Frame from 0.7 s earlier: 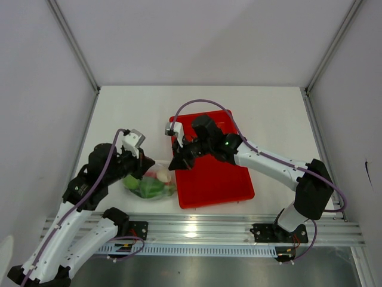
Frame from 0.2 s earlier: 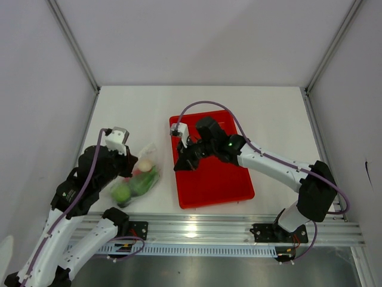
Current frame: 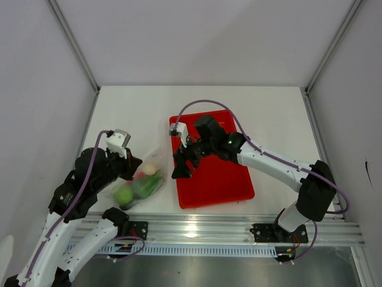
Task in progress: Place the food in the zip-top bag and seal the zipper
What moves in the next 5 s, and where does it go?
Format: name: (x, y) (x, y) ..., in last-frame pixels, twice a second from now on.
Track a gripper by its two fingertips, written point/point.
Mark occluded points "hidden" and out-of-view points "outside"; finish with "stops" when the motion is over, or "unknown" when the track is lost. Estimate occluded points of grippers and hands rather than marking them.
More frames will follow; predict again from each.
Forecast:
clear zip-top bag with toy food: (138, 179) (144, 183) (147, 187) (147, 186) (148, 184) (147, 182) (147, 189) (149, 185) (150, 180) (151, 178) (144, 173)
robot's left gripper: (141, 160)/(141, 160) (149, 164)/(149, 164) (150, 166)/(150, 166) (151, 168)/(151, 168) (135, 164)/(135, 164) (131, 167)/(131, 167) (140, 167)/(140, 167) (141, 167)/(141, 167) (134, 165)/(134, 165) (122, 164)/(122, 164) (102, 163)/(127, 162)
robot's right gripper: (172, 176)/(177, 162) (161, 163)/(165, 144) (157, 175)/(157, 160) (160, 173)/(160, 173) (169, 166)/(169, 166) (169, 174)/(172, 166) (149, 165)/(151, 144) (151, 178)/(150, 171) (155, 162)/(155, 162) (156, 160)/(156, 160) (146, 160)/(146, 160)

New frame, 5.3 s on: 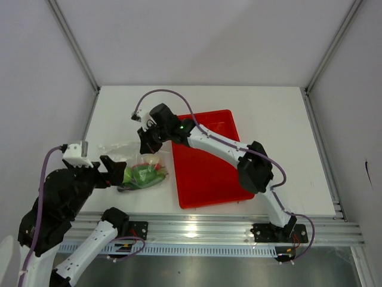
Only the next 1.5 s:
clear zip-top bag with toy food: (138, 167) (141, 153) stops
robot's left gripper: (101, 162)/(124, 161) (114, 164)/(135, 166) (127, 161)/(145, 163) (141, 168)/(155, 169)
robot's right gripper: (141, 152)/(141, 152) (143, 140)/(155, 129) (169, 124)/(189, 114) (206, 167)/(227, 159)

